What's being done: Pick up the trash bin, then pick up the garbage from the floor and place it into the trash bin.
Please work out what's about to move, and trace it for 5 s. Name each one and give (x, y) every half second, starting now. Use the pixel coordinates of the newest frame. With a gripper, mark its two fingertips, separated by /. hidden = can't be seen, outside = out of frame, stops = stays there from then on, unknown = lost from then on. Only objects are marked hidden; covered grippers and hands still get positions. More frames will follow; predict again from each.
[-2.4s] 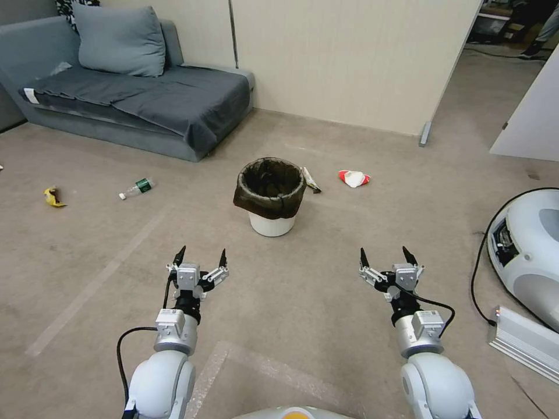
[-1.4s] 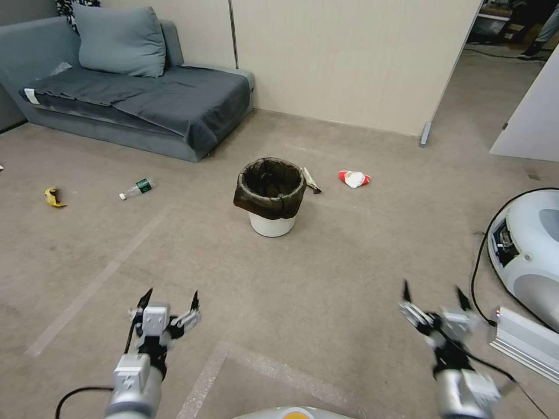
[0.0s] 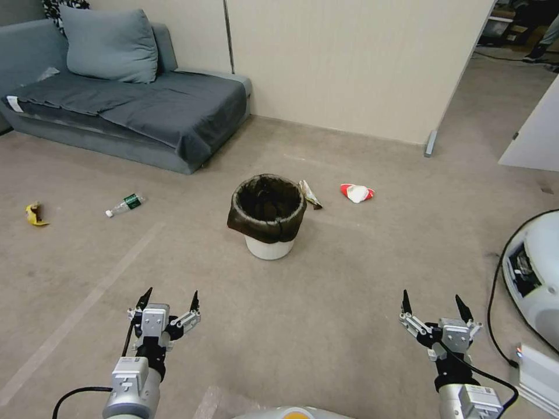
white trash bin with black liner: (267, 216) (267, 241) (265, 273) (264, 289) (264, 292) (264, 292) (264, 292) (263, 292) (263, 290) (264, 286) (260, 278)
yellow foil snack wrapper: (310, 195) (312, 213) (315, 235) (316, 246) stops
crushed red and white paper cup: (357, 193) (363, 210) (370, 233) (373, 242) stops
robot's left gripper: (150, 290)/(196, 292) (151, 290)/(196, 292) (150, 291)/(196, 293) (164, 286)/(206, 288) (189, 260)/(227, 265) (219, 248)/(253, 254) (211, 252)/(244, 257) (213, 258)/(245, 264) (214, 265)/(234, 268) (222, 266)/(228, 267) (223, 259)/(226, 259)
robot's right gripper: (456, 297)/(406, 292) (455, 297)/(404, 292) (454, 297)/(404, 293) (453, 298)/(403, 293) (454, 305)/(405, 298) (456, 309)/(407, 300) (455, 313)/(407, 304) (449, 314)/(402, 306) (445, 313)/(398, 305) (445, 312)/(398, 305) (455, 306)/(406, 297)

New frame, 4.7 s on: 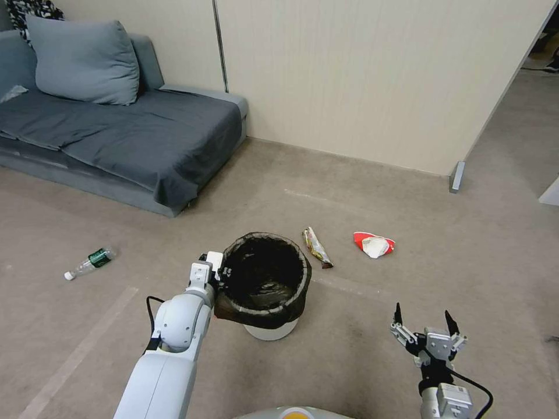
white trash bin with black liner: (264, 285) (257, 273) (253, 255) (242, 258) (238, 258) (238, 259) (239, 257) (241, 254) (240, 247) (238, 241) (239, 241)
yellow foil snack wrapper: (316, 247) (316, 247) (316, 247) (316, 249) (319, 268) (322, 293) (324, 303) (325, 309) (325, 309) (324, 309) (321, 310)
crushed red and white paper cup: (373, 244) (373, 244) (373, 244) (374, 246) (379, 264) (388, 289) (391, 299) (393, 305) stops
robot's left gripper: (222, 266)/(227, 267) (221, 250)/(223, 250) (212, 230)/(214, 230) (194, 235)/(196, 235) (192, 238)/(193, 238) (191, 239)/(193, 239) (192, 236)/(194, 236) (193, 231)/(195, 231) (193, 225)/(195, 225) (190, 218)/(192, 218) (190, 218)/(192, 218)
robot's right gripper: (445, 312)/(398, 305) (462, 302)/(411, 292) (467, 295)/(415, 286) (463, 290)/(411, 283) (462, 293)/(410, 285) (459, 294)/(408, 287) (442, 291)/(395, 286) (388, 276)/(353, 275) (353, 287)/(324, 287) (346, 290)/(319, 290) (335, 300)/(308, 302)

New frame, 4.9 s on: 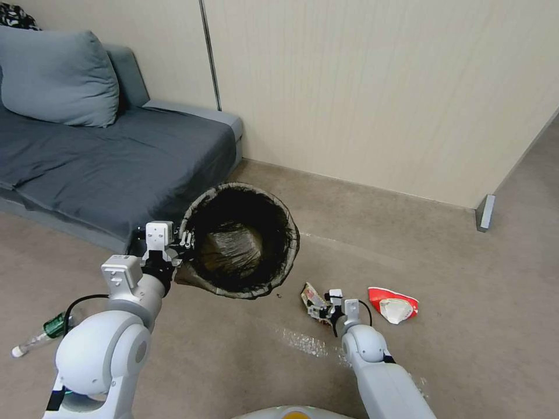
white trash bin with black liner: (238, 241) (239, 241) (240, 241) (242, 242) (245, 248) (247, 260) stops
yellow foil snack wrapper: (321, 310) (321, 311) (321, 311) (329, 283) (331, 235) (312, 199) (279, 229) (259, 260) (250, 278) (246, 284) (245, 284)
robot's left gripper: (190, 218)/(192, 218) (191, 218)/(193, 218) (191, 219)/(193, 219) (194, 219)/(195, 219) (197, 222)/(199, 222) (199, 239)/(201, 239) stops
robot's right gripper: (337, 298)/(309, 300) (331, 303)/(310, 306) (324, 305)/(317, 305) (330, 284)/(330, 284) (340, 212)/(340, 212) (315, 182)/(315, 182) (275, 218)/(274, 218) (259, 242)/(256, 245) (276, 225)/(252, 241) (319, 180)/(280, 200) (423, 165)/(380, 170)

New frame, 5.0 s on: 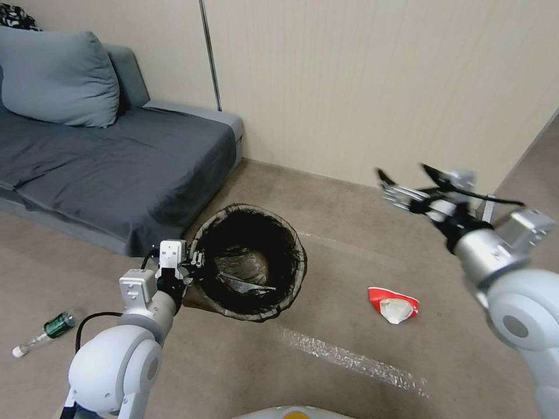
crushed red and white paper cup: (393, 305) (393, 305) (393, 305) (393, 305) (393, 305) (394, 306) (394, 306) (395, 310) (391, 298) (400, 244) (382, 197)
robot's right gripper: (423, 165)/(380, 170) (473, 229)/(432, 230) (457, 265)/(423, 269) (427, 285)/(398, 290) (404, 286)/(378, 291) (407, 296)/(381, 302) (410, 300)/(388, 306) (390, 303)/(384, 305) (381, 299)/(381, 299) (395, 250)/(395, 250) (372, 191)/(372, 191)

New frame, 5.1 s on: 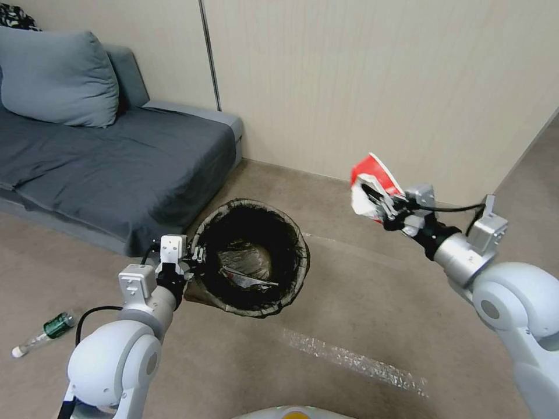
yellow foil snack wrapper: (248, 279) (252, 278) (251, 277) (250, 276) (245, 278) (241, 280) (237, 283) stops
crushed red and white paper cup: (376, 189) (307, 188) (273, 223) (266, 257) (259, 275) (254, 285) (251, 290) stops
robot's right gripper: (361, 184)/(361, 184) (297, 188)/(297, 188) (264, 222)/(263, 222) (264, 232)/(252, 241) (274, 214)/(244, 236) (366, 182)/(323, 202) (434, 207)/(385, 216) (434, 259)/(383, 266) (437, 275)/(385, 278) (451, 278)/(398, 278) (466, 280)/(410, 279)

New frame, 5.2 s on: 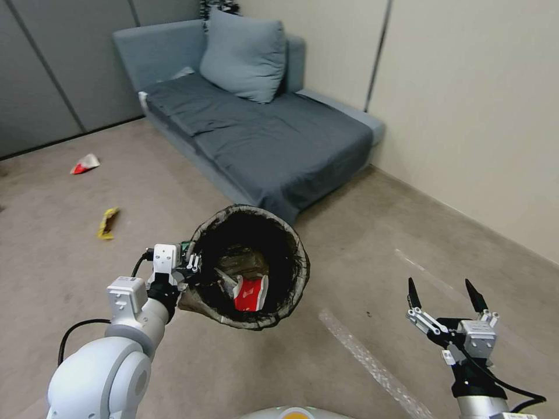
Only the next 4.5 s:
robot's right gripper: (466, 282)/(411, 280) (464, 284)/(410, 282) (462, 287)/(409, 283) (462, 288)/(408, 284) (463, 290)/(409, 285) (464, 293)/(410, 288) (461, 294)/(408, 289) (458, 294)/(406, 290) (442, 296)/(396, 293) (419, 299)/(384, 304)

